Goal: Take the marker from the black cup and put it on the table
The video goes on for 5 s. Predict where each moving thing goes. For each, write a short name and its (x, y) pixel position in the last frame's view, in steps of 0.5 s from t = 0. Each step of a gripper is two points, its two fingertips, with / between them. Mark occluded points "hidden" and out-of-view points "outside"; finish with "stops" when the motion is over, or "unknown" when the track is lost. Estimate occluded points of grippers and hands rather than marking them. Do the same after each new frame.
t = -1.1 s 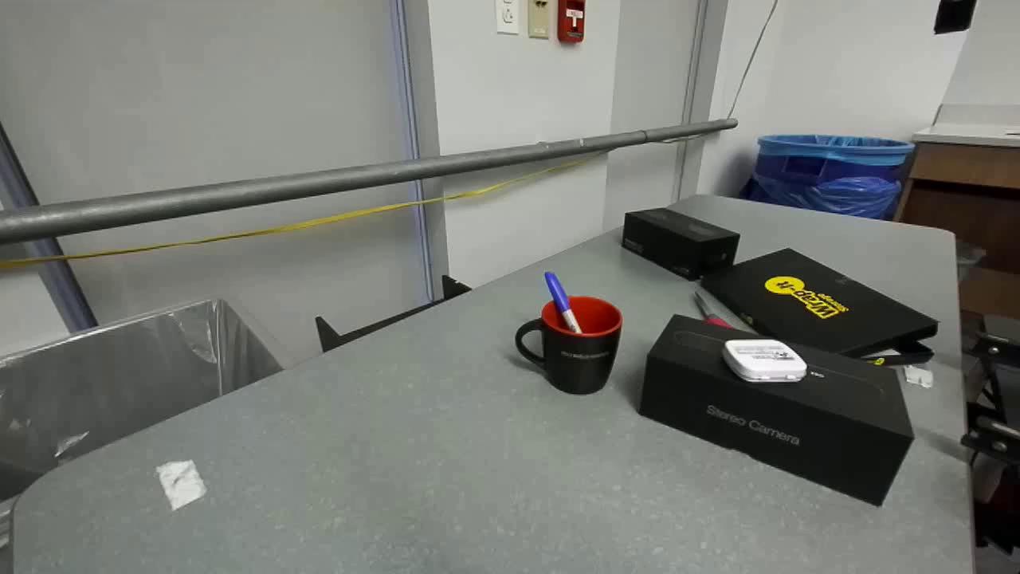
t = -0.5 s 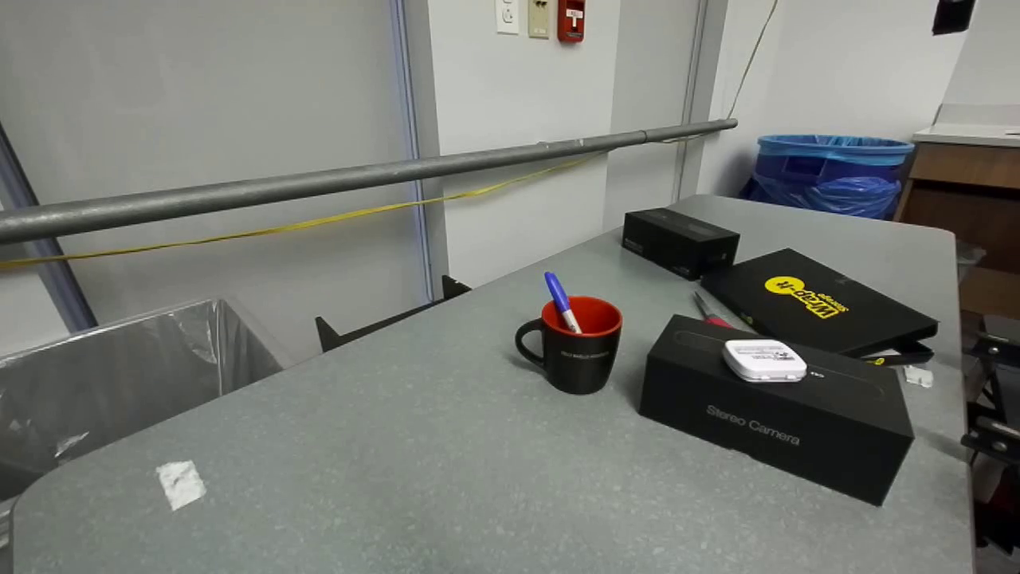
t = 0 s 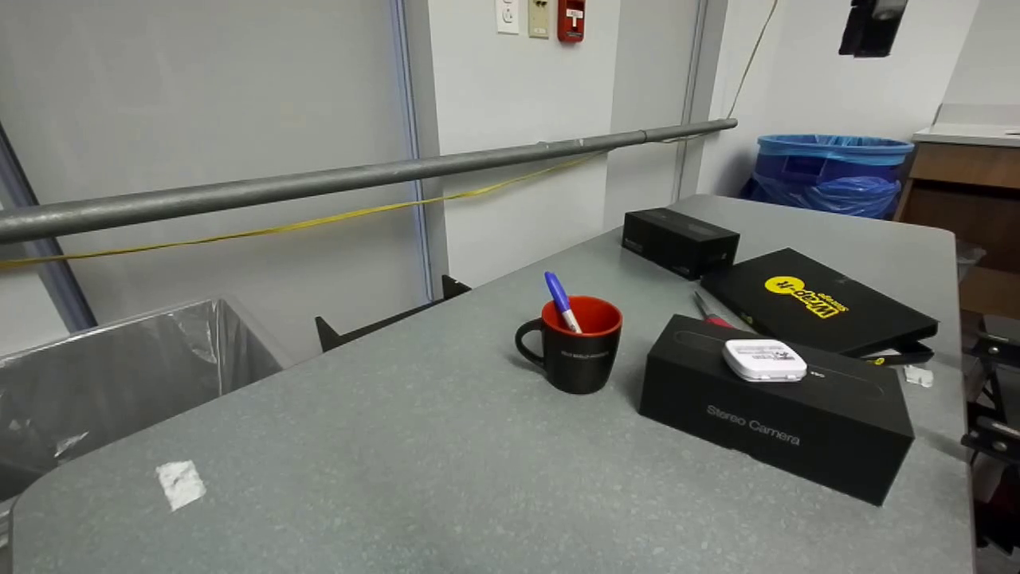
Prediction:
white marker with blue cap: (571, 319) (571, 319) (571, 319) (571, 319) (571, 319) (571, 319) (571, 319) (571, 319) (571, 319) (571, 289) (572, 247)
gripper: (852, 50)/(868, 53) (829, 63)/(849, 67) (776, 96)/(782, 106) (661, 163)/(642, 176) (630, 183)/(604, 197) (621, 210)/(591, 228) (592, 243)/(556, 264) (573, 259)/(535, 283) (556, 274)/(532, 290) (545, 280)/(539, 283) (535, 239)/(529, 241)

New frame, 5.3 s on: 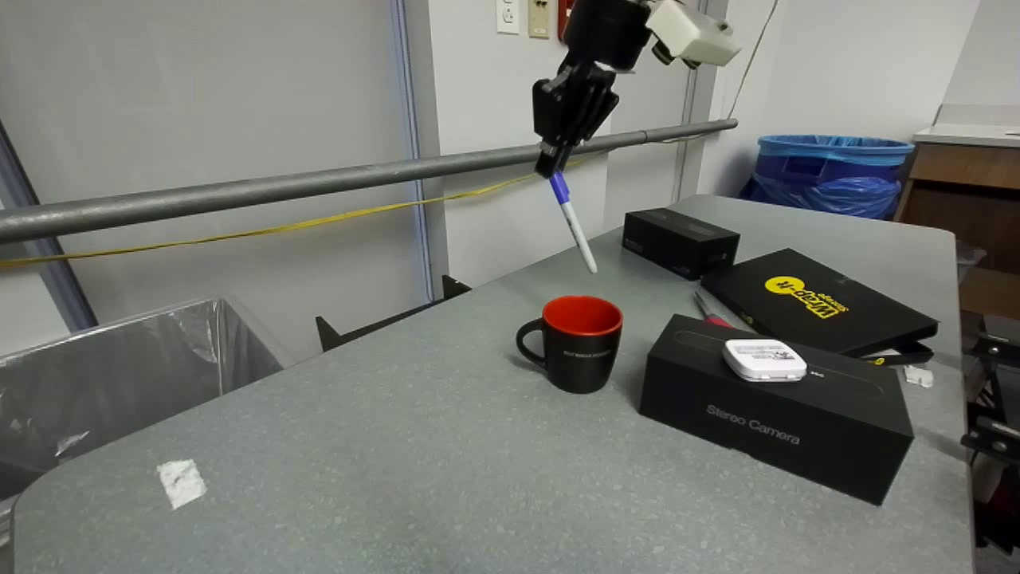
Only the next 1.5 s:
white marker with blue cap: (572, 220) (622, 267) (631, 303) (625, 319)
gripper: (549, 171)/(543, 173) (609, 217)/(604, 220) (606, 267)/(599, 273) (603, 250)/(575, 268)

